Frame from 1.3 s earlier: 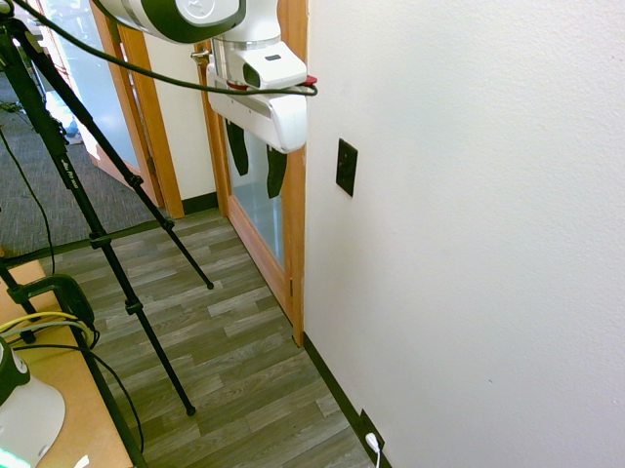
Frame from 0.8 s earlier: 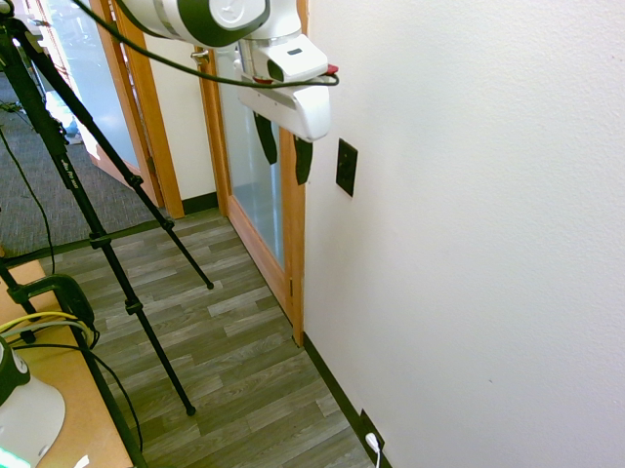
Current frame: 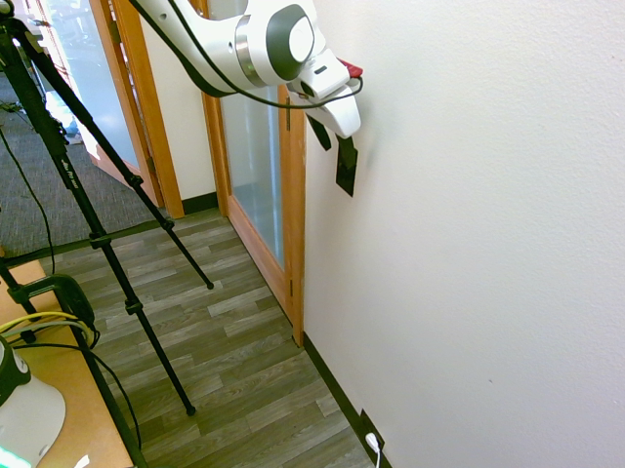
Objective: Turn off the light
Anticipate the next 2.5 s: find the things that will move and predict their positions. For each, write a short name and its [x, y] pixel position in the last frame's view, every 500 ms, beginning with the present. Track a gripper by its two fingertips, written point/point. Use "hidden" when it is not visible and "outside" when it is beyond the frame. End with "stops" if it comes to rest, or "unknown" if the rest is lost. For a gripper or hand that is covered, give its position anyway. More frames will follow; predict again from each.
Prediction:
gripper: [350, 162]/[329, 147] [350, 162]/[329, 148] [348, 160]/[331, 149] [343, 159]/[335, 153] [343, 158]/[343, 158] [338, 169]/[338, 169]

